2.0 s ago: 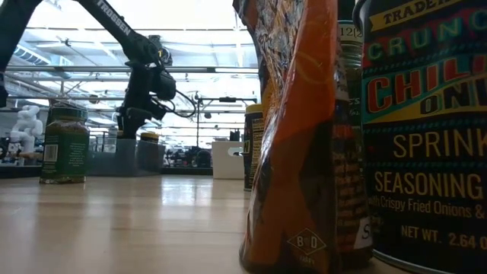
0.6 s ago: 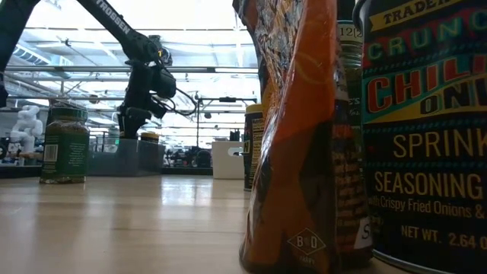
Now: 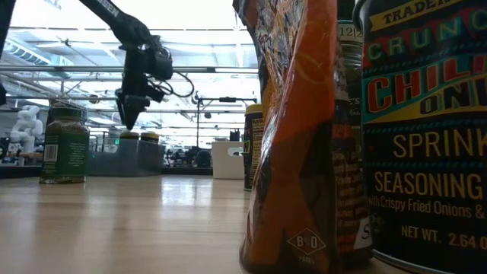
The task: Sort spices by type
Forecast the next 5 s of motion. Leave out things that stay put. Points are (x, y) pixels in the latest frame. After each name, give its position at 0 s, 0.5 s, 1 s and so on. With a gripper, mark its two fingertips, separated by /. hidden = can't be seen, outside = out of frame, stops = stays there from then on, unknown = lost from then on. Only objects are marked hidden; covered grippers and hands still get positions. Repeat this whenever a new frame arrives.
robot's left gripper: (125, 123)/(129, 129) (126, 104)/(133, 108) (153, 75)/(158, 63) (182, 41)/(175, 17) (212, 40)/(198, 10) (220, 63)/(207, 30) (239, 53)/(231, 24) (250, 86)/(249, 66) (265, 107)/(264, 96) (265, 106)/(266, 99) (271, 114)/(271, 106)
robot's right gripper: (291, 44)/(297, 57) (291, 44)/(297, 57) (291, 42)/(296, 55) (291, 42)/(296, 55) (292, 44)/(297, 57) (306, 61)/(310, 70) (310, 64)/(312, 72) stops

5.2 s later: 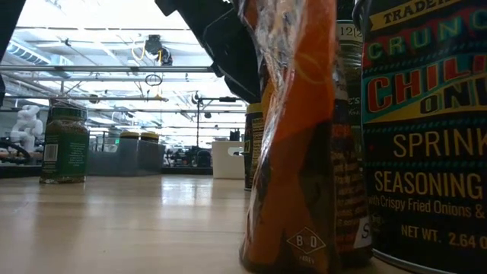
black seasoning can with yellow lid: (261, 147) (261, 147) (261, 147) (261, 147) (263, 147) (263, 147) (264, 147) (210, 100) (156, 65) (138, 95) (126, 129)
robot's left gripper: (272, 114)/(273, 106) (273, 123)/(275, 116) (272, 124)/(274, 116) (272, 124)/(274, 116) (272, 134)/(275, 126) (272, 134)/(275, 128) (272, 134)/(275, 129) (218, 90)/(216, 82) (159, 57)/(164, 53) (131, 92)/(141, 91) (128, 113)/(139, 113)
robot's right gripper: (313, 67)/(313, 73) (313, 67)/(313, 73) (313, 67)/(313, 73) (313, 67)/(313, 73) (314, 67)/(313, 73) (314, 67)/(312, 72) (314, 68)/(312, 72) (314, 67)/(312, 72) (312, 67)/(311, 72) (299, 58)/(302, 65) (298, 57)/(303, 66)

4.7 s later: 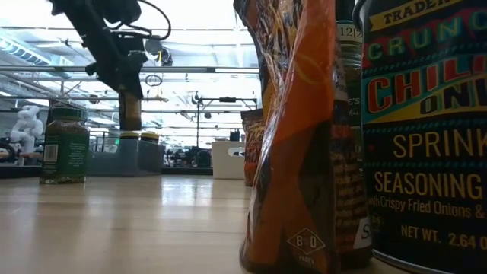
black seasoning can with yellow lid: (130, 107) (130, 135) (139, 150) stops
robot's left gripper: (131, 98)/(142, 98) (133, 120)/(144, 120) (140, 139)/(151, 141) (141, 139)/(153, 141) (141, 139)/(156, 141) (140, 115)/(155, 115) (171, 83)/(180, 69) (203, 28)/outside outside outside outside
robot's right gripper: (298, 57)/(302, 66) (298, 57)/(303, 66) (298, 57)/(303, 66) (298, 57)/(303, 67) (298, 57)/(303, 67) (298, 57)/(303, 67) (296, 53)/(300, 63) (293, 23)/(294, 40) outside/(303, 17) outside outside

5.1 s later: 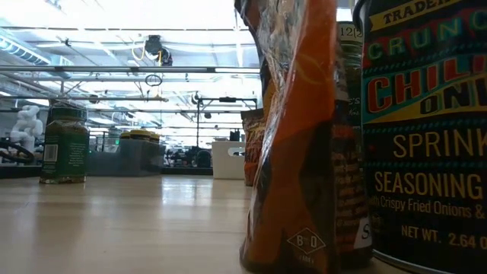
orange snack pouch: (301, 137) (301, 137) (301, 137) (300, 137) (301, 137) (299, 137) (295, 139) (294, 139) stops
robot's left gripper: outside outside outside outside outside outside outside outside outside (427, 20)/outside (425, 23)/outside

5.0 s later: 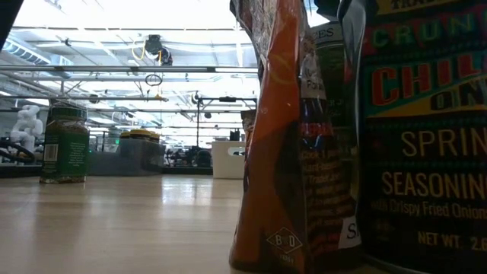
black chili onion seasoning can: (434, 129) (434, 129) (434, 129) (435, 129) (436, 99) (417, 36) (348, 5) (265, 24) (189, 53) (113, 82) (111, 102)
robot's left gripper: (425, 23)/outside (424, 25)/outside (426, 30)/outside (421, 28)/outside (421, 28)/outside outside outside outside (165, 13)/(167, 4) (113, 68)/(126, 69) (107, 86)/(124, 88)
robot's right gripper: outside outside outside outside outside outside outside outside outside (267, 33)/(274, 42) (288, 60)/(289, 64)

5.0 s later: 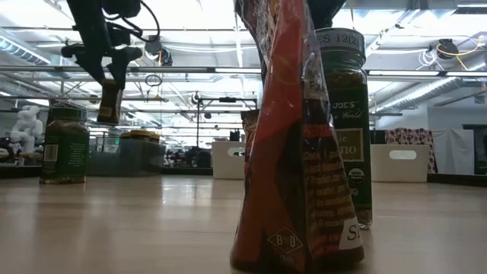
black chili onion seasoning can: (111, 102) (117, 119) (120, 142) (123, 148) (126, 151) stops
robot's left gripper: (107, 86)/(124, 88) (117, 103)/(133, 107) (116, 127)/(132, 131) (117, 134)/(134, 136) (119, 136)/(137, 137) (120, 128)/(138, 129) (140, 100)/(156, 99) (183, 46)/(186, 27) (219, 29)/(213, 8) (251, 87)/(244, 77) (258, 121)/(252, 114)
robot's right gripper: (288, 60)/(289, 64) (301, 78)/(300, 82) (309, 94)/(309, 98) (306, 93)/(308, 98) (306, 92)/(308, 98) (306, 92)/(308, 97) (305, 90)/(307, 96) (302, 77)/(302, 87) (312, 55)/(312, 68) (332, 26)/(332, 41) (300, 31)/(301, 47)

